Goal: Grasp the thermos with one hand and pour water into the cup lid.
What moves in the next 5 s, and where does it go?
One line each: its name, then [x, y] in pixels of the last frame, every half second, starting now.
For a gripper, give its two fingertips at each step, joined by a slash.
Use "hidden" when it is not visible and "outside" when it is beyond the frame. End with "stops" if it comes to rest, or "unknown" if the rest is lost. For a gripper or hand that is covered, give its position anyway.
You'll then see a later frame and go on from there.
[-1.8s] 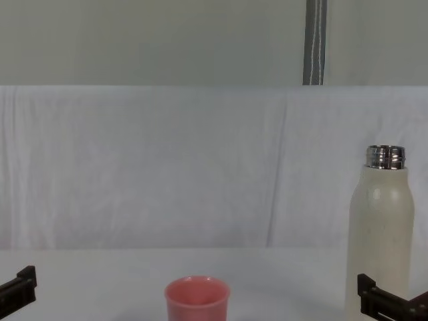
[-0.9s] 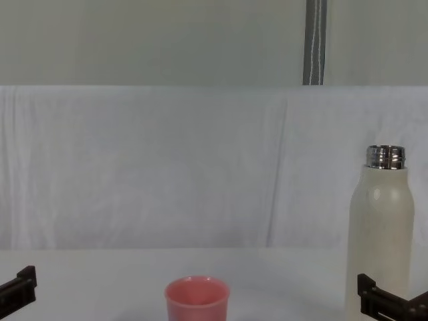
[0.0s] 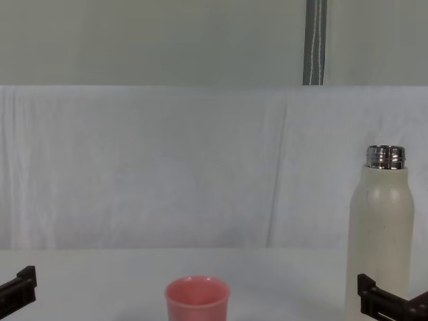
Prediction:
cream thermos bottle: [379, 248] [379, 248] [379, 248] [379, 248] [379, 248] [379, 248] [379, 248] [379, 248] [379, 248] [380, 247] [379, 235]
robot's right gripper: [360, 274]/outside [360, 275]/[427, 268] [356, 270]/[419, 266] [361, 260]/[423, 256] [361, 250]/[420, 246] [357, 241]/[415, 239] [351, 238]/[407, 237] [346, 233]/[401, 232] [348, 234]/[400, 233] [348, 234]/[400, 233] [345, 232]/[398, 230]

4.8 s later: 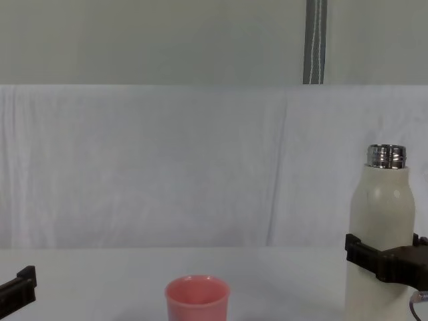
cream thermos bottle: [380, 247] [376, 217] [370, 191] [350, 181] [330, 172] [308, 177] [299, 188] [294, 208] [290, 221] [287, 229] [287, 231]
robot's right gripper: [348, 234]/[400, 233] [341, 221]/[393, 214] [340, 177]/[391, 170] [333, 176]/[384, 163] [296, 178]/[341, 146] [275, 188]/[316, 148] [267, 199]/[306, 157] [267, 225]/[297, 174] [266, 242]/[289, 186] [267, 254]/[282, 195] [269, 261]/[280, 201]

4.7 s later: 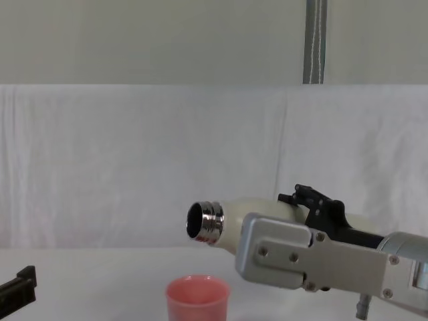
cream thermos bottle: [286, 231] [288, 231] [290, 230] [293, 230] [299, 229] [304, 228] [306, 228] [307, 227] [305, 225] [303, 222] [300, 217]
robot's right gripper: [267, 258]/[280, 198] [270, 262]/[279, 201] [273, 261]/[279, 201] [277, 258]/[282, 198] [282, 256]/[287, 197] [289, 254]/[293, 195] [291, 254]/[295, 195] [291, 253]/[295, 194] [291, 253]/[294, 195] [291, 254]/[295, 196] [278, 241]/[295, 183]

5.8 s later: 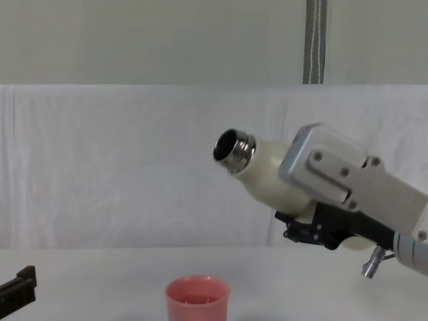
cream thermos bottle: [302, 191] [324, 182] [359, 185] [400, 199] [416, 228] [417, 241] [416, 245] [416, 246] stops
robot's right gripper: [276, 210]/[306, 157] [296, 198]/[334, 150] [327, 193]/[373, 155] [365, 198]/[417, 175] [386, 220]/outside [386, 230]/outside [386, 233]/outside stops

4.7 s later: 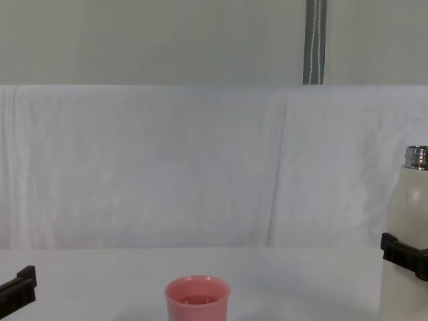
robot's right gripper: [383, 233]/outside [383, 233]/outside [387, 234]/outside [390, 235]/outside [393, 236]/outside [403, 240]/outside [414, 250]/outside [406, 259]/outside [379, 273]/outside [351, 286]/[405, 276] [341, 300]/[395, 288]

